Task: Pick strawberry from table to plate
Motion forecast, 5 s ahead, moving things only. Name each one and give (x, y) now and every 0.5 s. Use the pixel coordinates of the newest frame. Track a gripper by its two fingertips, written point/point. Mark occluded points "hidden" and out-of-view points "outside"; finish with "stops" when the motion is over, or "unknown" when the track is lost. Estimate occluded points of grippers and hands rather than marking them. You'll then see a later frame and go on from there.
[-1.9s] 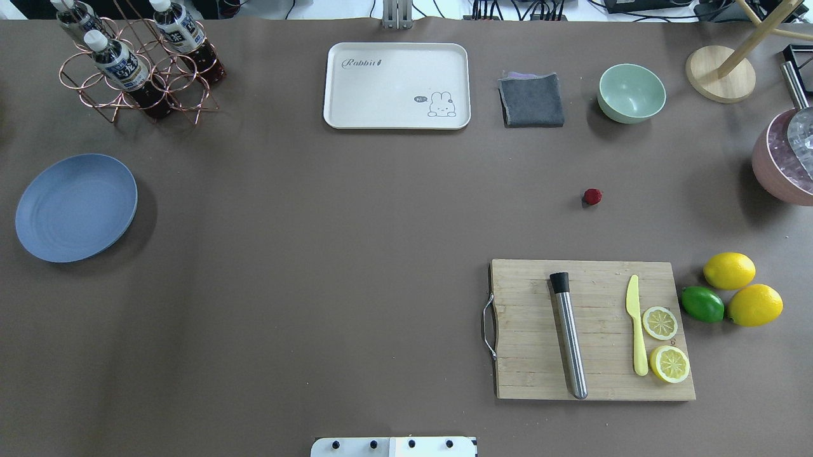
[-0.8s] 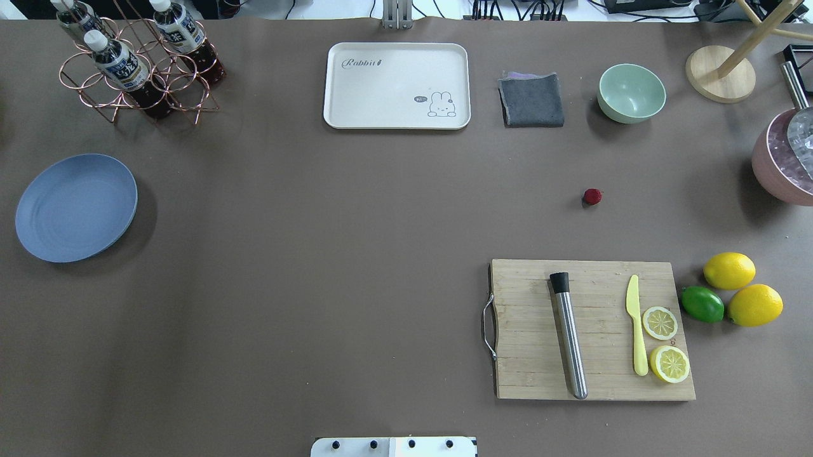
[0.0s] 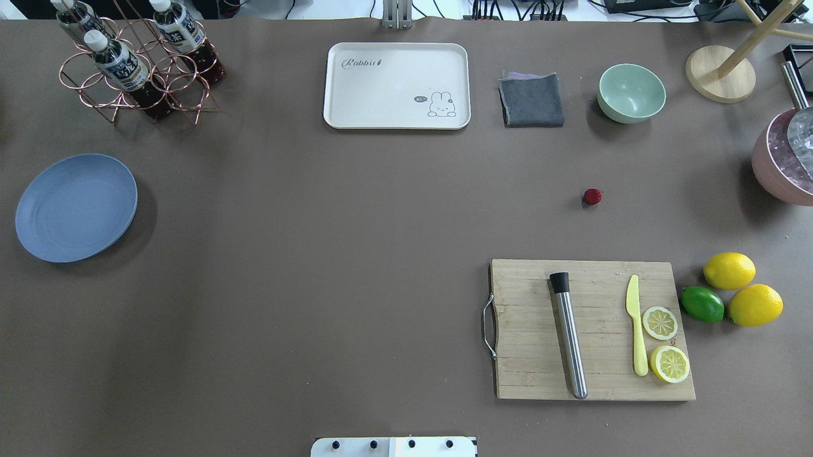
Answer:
blue plate: (76, 208) (76, 208) (76, 208) (76, 208) (76, 208) (76, 208) (76, 208) (76, 208) (76, 208) (97, 200) (120, 191)
robot's left gripper: outside outside outside outside outside outside/(12, 174) outside/(20, 191) outside/(26, 195) (13, 196)/(36, 200) (31, 201)/(41, 204) (51, 190)/(52, 190)
robot's right gripper: outside outside outside (746, 167)/(796, 155) (661, 179)/(708, 171) (649, 177)/(696, 169) (643, 176)/(690, 166) stops

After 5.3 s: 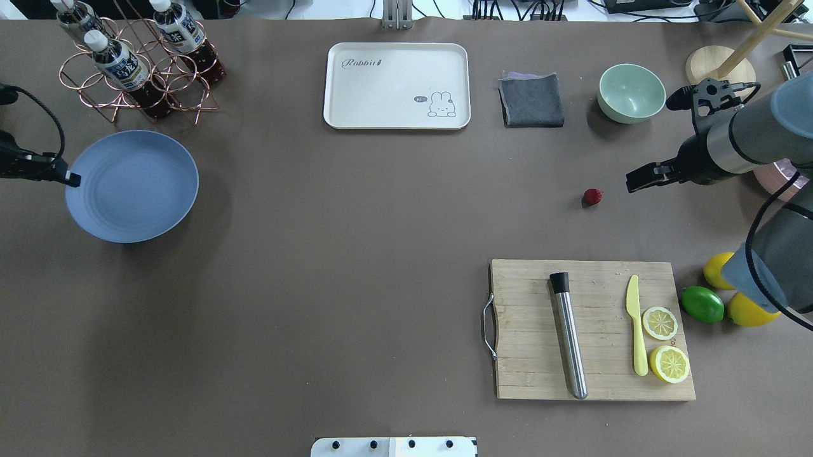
blue plate: (132, 187) (240, 175) (315, 177) (375, 215) (396, 246) stops
red strawberry: (592, 197) (592, 197) (592, 197) (592, 197) hidden hidden (592, 197) (588, 195) (570, 188) (554, 184) hidden
robot's left gripper: (80, 181)/(81, 181) (179, 172)/(181, 171) (287, 195)/(288, 195) (332, 243)/(334, 243) (333, 255)/(346, 252) (315, 257)/(357, 248) (314, 254)/(356, 244) (281, 224)/(323, 215) (122, 154)/(166, 150) outside outside
robot's right gripper: (632, 185)/(679, 176) (604, 193)/(650, 186) (602, 196)/(648, 190) (594, 209)/(638, 205) (581, 213)/(620, 210) (567, 194)/(605, 190) (577, 196)/(612, 192) (586, 195)/(601, 195) (567, 187)/(582, 187) (513, 187)/(529, 188) (433, 222)/(449, 225)

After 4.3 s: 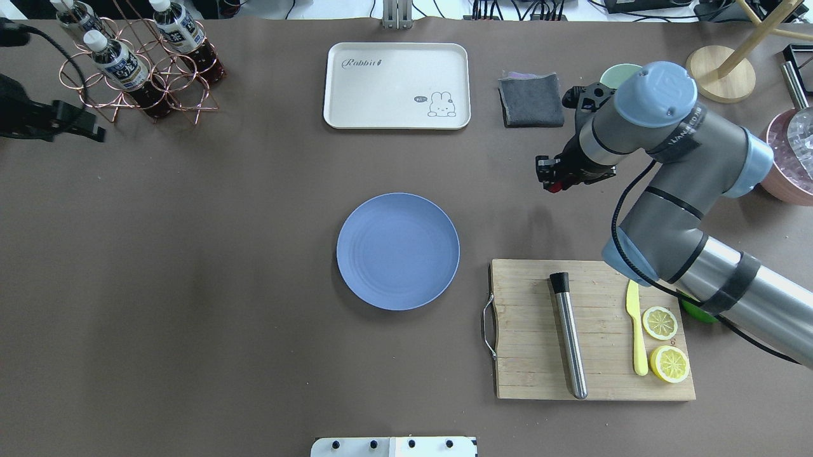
red strawberry: (554, 184) hidden hidden hidden hidden hidden hidden (395, 244) stops
robot's left gripper: (11, 123)/(60, 128) outside outside outside outside outside outside outside outside outside outside
robot's right gripper: (539, 183)/(555, 184) (463, 204)/(479, 206) (408, 253)/(424, 255) (397, 262)/(413, 264) (389, 247)/(405, 249) (389, 243)/(405, 245) (380, 240)/(417, 244) (398, 198)/(445, 202) (503, 154)/(553, 152) (691, 131)/(744, 118) outside

